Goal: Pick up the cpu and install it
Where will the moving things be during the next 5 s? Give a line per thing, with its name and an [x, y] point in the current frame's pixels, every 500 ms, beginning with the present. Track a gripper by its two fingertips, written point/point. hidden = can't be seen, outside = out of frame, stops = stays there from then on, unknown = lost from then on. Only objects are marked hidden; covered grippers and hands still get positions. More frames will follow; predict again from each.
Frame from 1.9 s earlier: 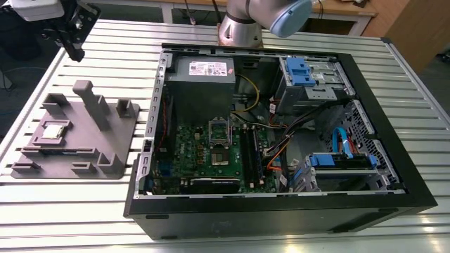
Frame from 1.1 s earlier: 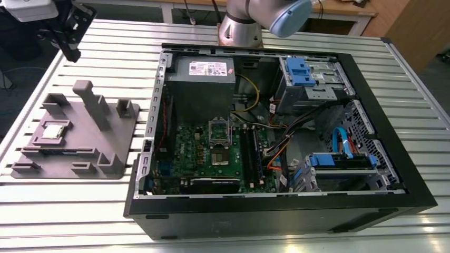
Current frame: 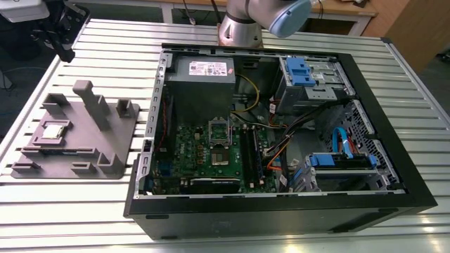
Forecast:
gripper: [70, 69]/[70, 69] [68, 69]/[68, 69] [68, 69]/[67, 69] [68, 69]/[67, 69] [67, 70]/[66, 70] [63, 72]/[63, 72] [60, 75]/[59, 75] [57, 78]/[56, 78] [53, 80]/[53, 80] [49, 82]/[49, 82] [45, 85]/[45, 85]

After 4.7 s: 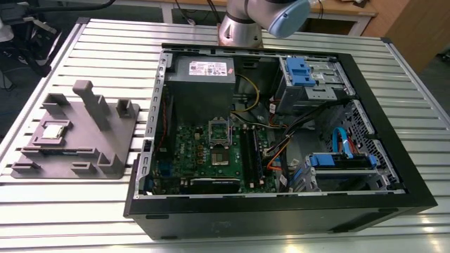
gripper: [47, 83]/[47, 83] [44, 85]/[44, 85] [43, 88]/[43, 88] [42, 91]/[41, 91] [39, 93]/[39, 93] [36, 95]/[36, 95] [35, 97]/[34, 97] [34, 99]/[34, 99] stops

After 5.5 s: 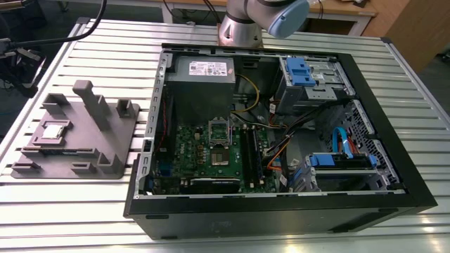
gripper: [34, 105]/[34, 105] [35, 108]/[34, 108] [36, 111]/[35, 111] [36, 114]/[36, 114] [37, 116]/[37, 116] [38, 118]/[37, 118] [38, 119]/[38, 119] stops

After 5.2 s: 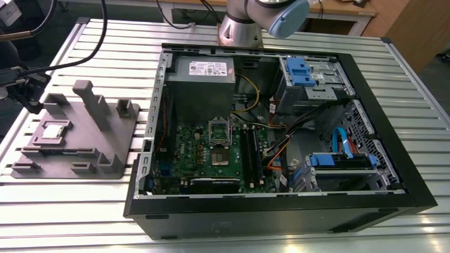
gripper: [40, 121]/[40, 121] [40, 121]/[40, 121] [42, 123]/[41, 123] [43, 124]/[42, 124] [43, 124]/[42, 124] [43, 124]/[43, 124] [44, 124]/[43, 124] [44, 125]/[43, 125] [44, 126]/[44, 126] [47, 128]/[46, 128] [48, 129]/[48, 129]

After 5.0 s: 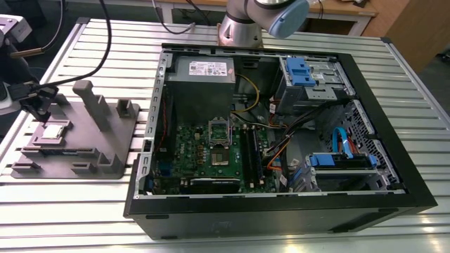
gripper: [48, 129]/[48, 129] [48, 130]/[48, 130] [49, 133]/[49, 133] [50, 135]/[50, 135] [52, 137]/[52, 137] [53, 138]/[53, 138] [53, 138]/[53, 138] [57, 138]/[48, 138] [60, 138]/[45, 138] stops

